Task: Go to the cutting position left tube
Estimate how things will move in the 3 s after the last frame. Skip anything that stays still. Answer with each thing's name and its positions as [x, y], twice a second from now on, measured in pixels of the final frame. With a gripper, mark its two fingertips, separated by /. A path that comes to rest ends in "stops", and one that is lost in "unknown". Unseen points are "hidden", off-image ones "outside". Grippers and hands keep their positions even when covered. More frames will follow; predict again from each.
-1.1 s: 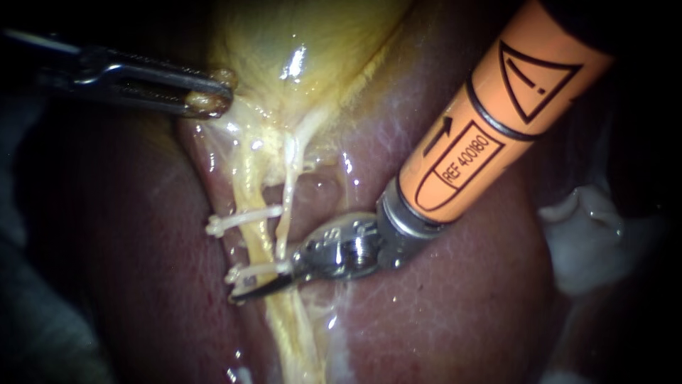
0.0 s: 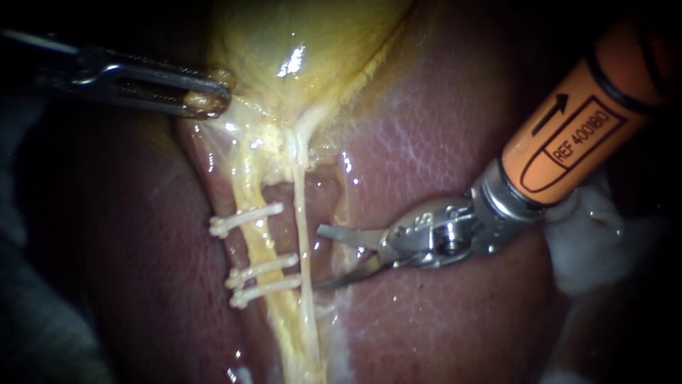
right gripper: [318, 229]/[310, 288] [312, 234]/[319, 292] [294, 233]/[302, 282] [285, 228]/[293, 272] [282, 225]/[288, 269] [250, 234]/[259, 277] [218, 243]/[231, 284]

